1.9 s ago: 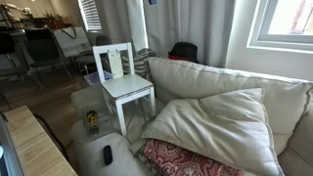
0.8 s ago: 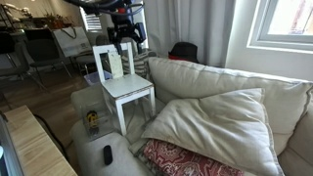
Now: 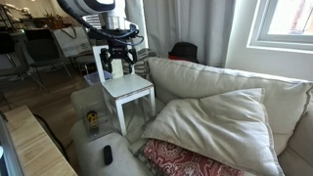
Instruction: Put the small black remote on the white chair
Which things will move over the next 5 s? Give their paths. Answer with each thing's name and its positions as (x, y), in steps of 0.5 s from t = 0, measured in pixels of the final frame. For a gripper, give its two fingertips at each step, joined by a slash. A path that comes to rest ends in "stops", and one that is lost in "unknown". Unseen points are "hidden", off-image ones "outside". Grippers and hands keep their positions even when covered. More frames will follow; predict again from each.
gripper: (131, 73)/(112, 73) (126, 82)/(107, 82) (111, 114)/(91, 114) (110, 118)/(90, 118) (113, 124)/(94, 124) (115, 137)/(96, 137) (115, 139)/(97, 140) (116, 138)/(98, 140) (116, 144)/(97, 147) (119, 145)/(102, 149) (120, 148)/(103, 153)

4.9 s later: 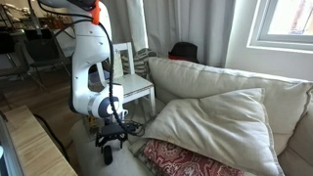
small black remote: (108, 155) (108, 155) (109, 155) (110, 155) (111, 154) (112, 148) (113, 137) (114, 125) (115, 113) (112, 93) (109, 77)
gripper: (121, 147)/(103, 152) (119, 150)/(105, 154) (120, 150)/(103, 155) (116, 154)/(104, 157) (115, 154)/(107, 156) (116, 152)/(108, 153) (118, 135)/(110, 135) (120, 124)/(112, 122) (120, 119)/(113, 117) (118, 95)/(111, 93) (112, 79)/(106, 77)

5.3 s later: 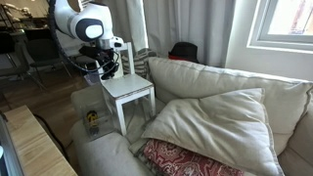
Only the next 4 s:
small black remote: (109, 74) (113, 76) (117, 79) (120, 82) (120, 83) stops
gripper: (112, 77)/(107, 74) (117, 79)/(113, 76) (121, 82)/(117, 79) (123, 83)/(119, 80) (123, 86)/(119, 82) (126, 84)/(119, 79) (122, 72)/(113, 66) (109, 56)/(98, 51) (106, 52)/(94, 47)

